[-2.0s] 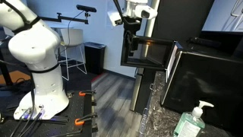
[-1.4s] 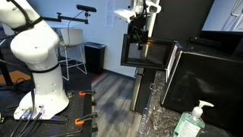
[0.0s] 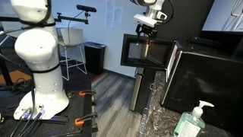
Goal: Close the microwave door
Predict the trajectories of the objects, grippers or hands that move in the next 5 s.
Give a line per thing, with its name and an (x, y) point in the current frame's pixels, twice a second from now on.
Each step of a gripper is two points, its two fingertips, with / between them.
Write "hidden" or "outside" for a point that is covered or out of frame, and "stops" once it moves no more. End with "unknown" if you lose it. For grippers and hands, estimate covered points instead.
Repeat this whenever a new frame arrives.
gripper: (149, 44)/(139, 39) (148, 38)/(139, 34) (147, 35)/(138, 31) (146, 36)/(137, 32) (141, 33)/(132, 31) (142, 30)/(136, 31) (150, 25)/(150, 25) (155, 28)/(155, 29) (148, 36)/(148, 36) (139, 38)/(139, 38) (135, 39)/(135, 39)

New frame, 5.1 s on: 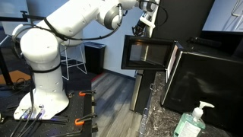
black microwave door: (148, 54) (150, 55) (151, 57) (153, 58) (153, 58) (154, 58) (156, 59) (160, 62) (163, 65) (166, 67) (167, 68)
gripper: (134, 39)/(134, 39) (133, 42)/(132, 42) (139, 45)/(139, 45) (143, 46)/(143, 46) (145, 44)/(145, 44) (146, 44)/(146, 44) (151, 45)/(150, 45) (158, 45)/(158, 45) (164, 47)/(164, 47) (168, 47)/(168, 47) (171, 48)/(171, 48)

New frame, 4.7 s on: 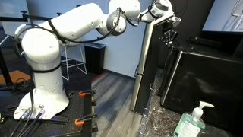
gripper: (170, 48)/(170, 48) (171, 48)/(171, 48) (171, 48)/(171, 48) (171, 48)/(171, 48) (171, 48)/(171, 48) (172, 48)/(172, 48) (173, 48)/(173, 48) (173, 48)/(173, 48) (169, 46)/(169, 46) (160, 43)/(160, 43) (156, 43)/(156, 43)

